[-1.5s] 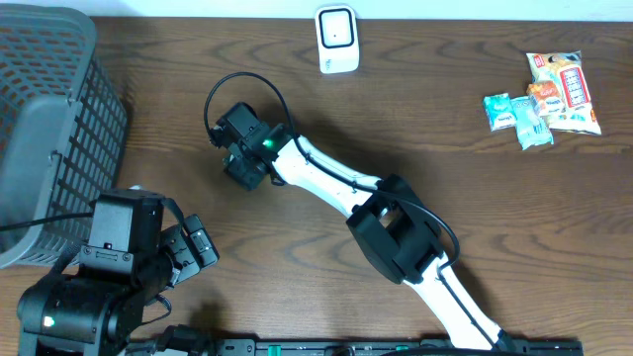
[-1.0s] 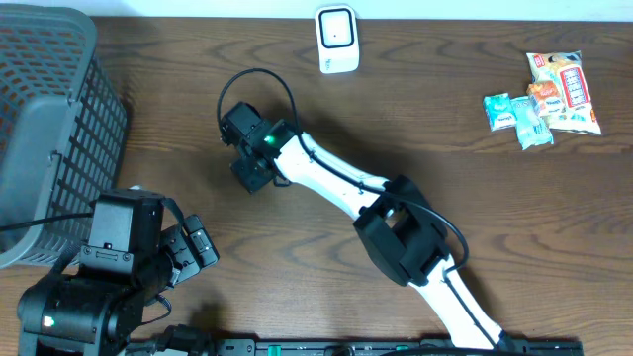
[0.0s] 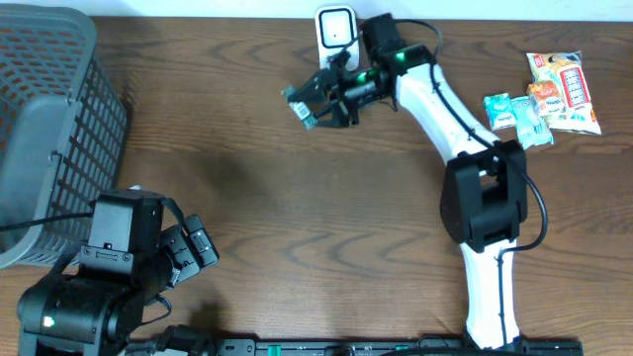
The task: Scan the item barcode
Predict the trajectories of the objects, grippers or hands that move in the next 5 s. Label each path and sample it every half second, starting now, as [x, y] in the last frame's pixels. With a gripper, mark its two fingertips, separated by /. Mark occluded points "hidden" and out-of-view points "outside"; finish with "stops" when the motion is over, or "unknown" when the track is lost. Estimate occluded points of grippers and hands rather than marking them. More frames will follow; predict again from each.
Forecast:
small dark green box with round label: [303, 107] [322, 94] [342, 81] [356, 72] [348, 77] [335, 60] [324, 34] [324, 36] [347, 36] [400, 50] [464, 75]
robot's right gripper: [293, 100]/[304, 118] [338, 64]/[345, 85] [349, 57]/[356, 79] [349, 58]/[356, 78] [342, 62]/[352, 80] [334, 68]/[355, 71] [328, 6]/[352, 3] [328, 18]/[350, 14] [339, 24]/[361, 21] [474, 22]/[499, 25] [523, 68]/[572, 79]

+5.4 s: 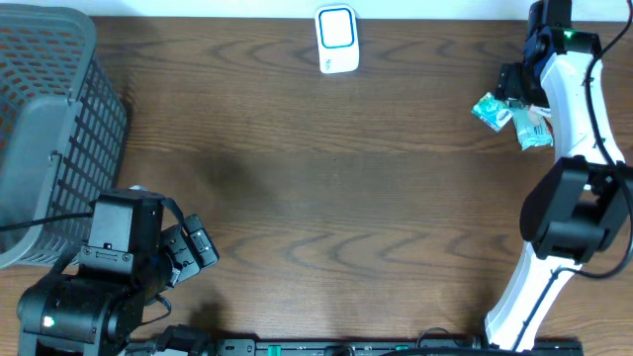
robot's right gripper: [510, 94]/[561, 103] [493, 72]/[550, 90] [465, 173]/[522, 184] [467, 238]/[524, 250] [469, 238]/[527, 250] [466, 214]/[525, 212] [446, 224]/[503, 206] [443, 208]/[500, 195] [445, 204]/[499, 197] [447, 205]/[501, 199] [453, 203]/[507, 200]

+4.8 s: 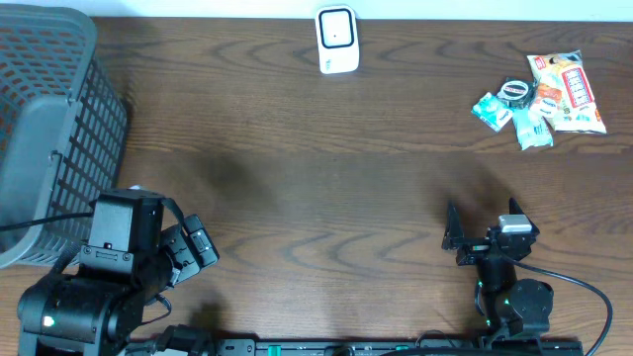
robot's left gripper: [147, 262]/[203, 236] [147, 262]/[203, 236] [147, 262]/[203, 236] [147, 262]/[203, 235] [147, 262]/[203, 235] [148, 253]/[205, 227] [192, 183]/[248, 200] [192, 194]/[246, 213] [193, 196]/[245, 212] [188, 196]/[240, 209] [182, 194]/[235, 204]

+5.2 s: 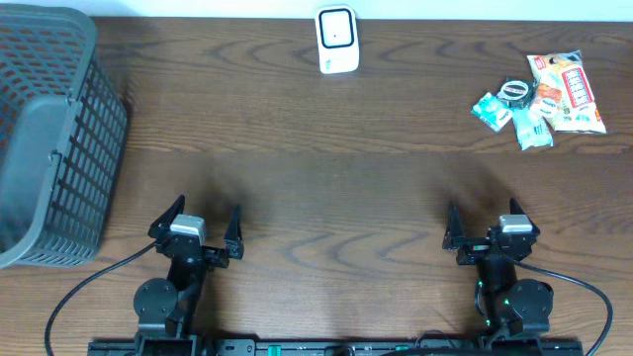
robot's left gripper: [184, 196]/[236, 206] [173, 201]/[224, 203] [166, 202]/[219, 202] stops

